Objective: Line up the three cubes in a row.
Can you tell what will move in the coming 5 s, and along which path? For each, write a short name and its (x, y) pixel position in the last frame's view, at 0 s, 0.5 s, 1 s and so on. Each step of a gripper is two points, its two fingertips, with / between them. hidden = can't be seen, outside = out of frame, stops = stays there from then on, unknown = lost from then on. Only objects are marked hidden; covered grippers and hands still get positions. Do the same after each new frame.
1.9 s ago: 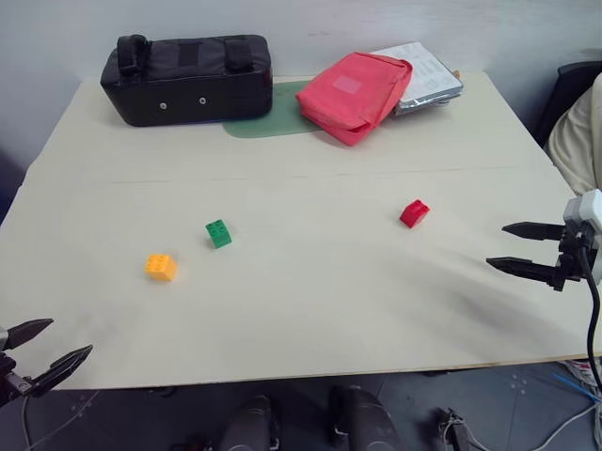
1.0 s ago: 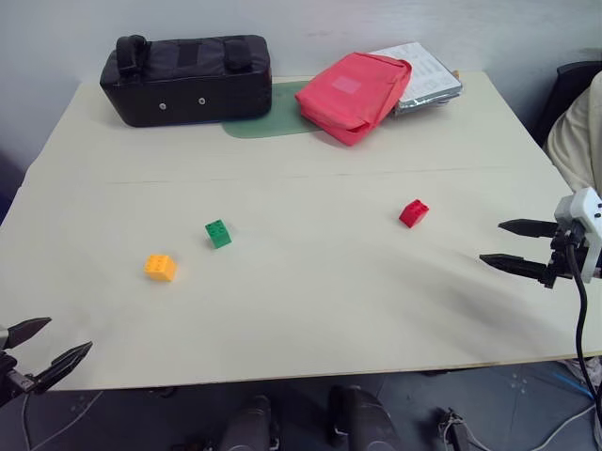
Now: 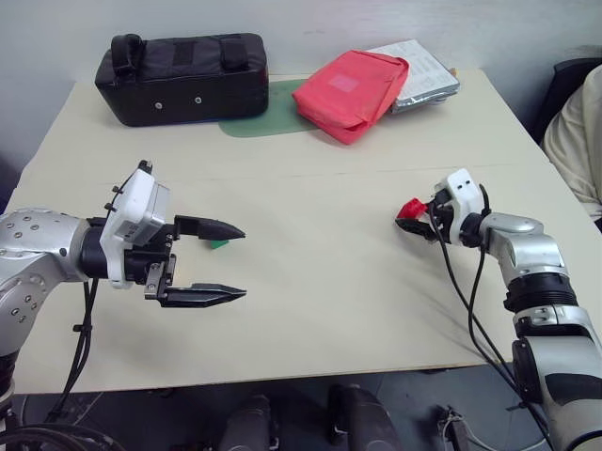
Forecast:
red toy brick: (411, 212) (401, 231) (385, 311) (381, 319) (380, 322) (380, 322) (380, 322) (380, 322) (380, 322) (385, 323) (386, 323)
green toy brick: (216, 235) (218, 234) (224, 231) (224, 231) (224, 231) (224, 231) (224, 231) (224, 229) (252, 265) (289, 306) (301, 317)
left gripper: (245, 235)/(247, 292) (252, 243)/(248, 300) (268, 274)/(255, 331) (267, 276)/(255, 333) (202, 277)/(213, 323) (146, 252)/(171, 291) (181, 224)/(201, 258) (218, 218)/(230, 241) (254, 254)/(258, 277) (290, 300)/(290, 320) (303, 310)/(303, 329)
right gripper: (412, 207)/(395, 221) (398, 223)/(388, 239) (377, 297)/(377, 328) (369, 300)/(374, 340) (371, 263)/(378, 310) (374, 228)/(379, 277) (373, 225)/(374, 275) (373, 226)/(369, 276) (385, 270)/(390, 325) (392, 299)/(405, 359) (395, 301)/(408, 360)

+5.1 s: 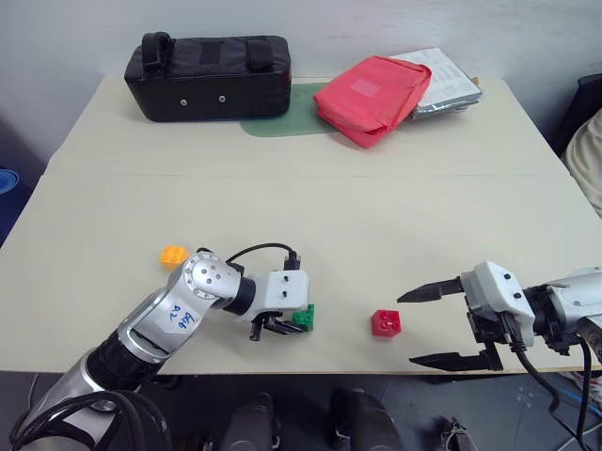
green toy brick: (303, 318) (302, 317) (300, 315) (300, 315) (300, 315) (303, 314) (302, 317) (311, 313) (317, 309) (313, 311) (309, 312)
left gripper: (305, 310)/(305, 330) (289, 286)/(293, 317) (270, 255)/(277, 298) (281, 279)/(272, 327) (295, 299)/(273, 349) (315, 300)/(292, 344) (316, 309)/(304, 336) (322, 304)/(317, 328) (325, 295)/(325, 324) (297, 283)/(301, 326) (172, 255)/(194, 291)
right gripper: (396, 301)/(408, 360) (393, 287)/(404, 345) (388, 272)/(398, 328) (387, 279)/(398, 337) (388, 287)/(398, 347) (390, 285)/(396, 345) (390, 283)/(394, 343) (388, 282)/(393, 342) (385, 285)/(391, 344) (381, 282)/(389, 340) (374, 256)/(385, 313)

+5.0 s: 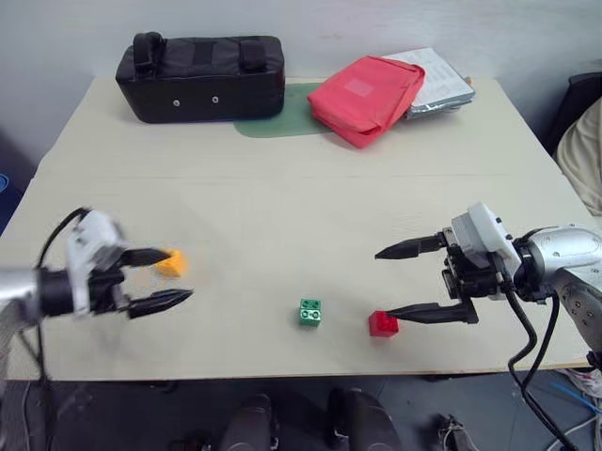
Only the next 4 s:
yellow toy brick: (170, 262) (170, 262) (168, 263) (170, 260) (181, 252) (210, 300) (232, 304) stops
left gripper: (172, 255)/(194, 291) (98, 297)/(135, 319) (142, 254)/(176, 266) (174, 248)/(197, 256) (187, 237)/(204, 249) (227, 290)/(226, 311) (249, 297)/(244, 322) (244, 287)/(237, 326) (214, 270)/(203, 321)
right gripper: (374, 256)/(385, 313) (372, 246)/(382, 299) (369, 247)/(377, 300) (367, 249)/(374, 302) (368, 257)/(377, 311) (372, 273)/(382, 329) (377, 279)/(384, 337) (389, 275)/(394, 332) (435, 272)/(438, 326)

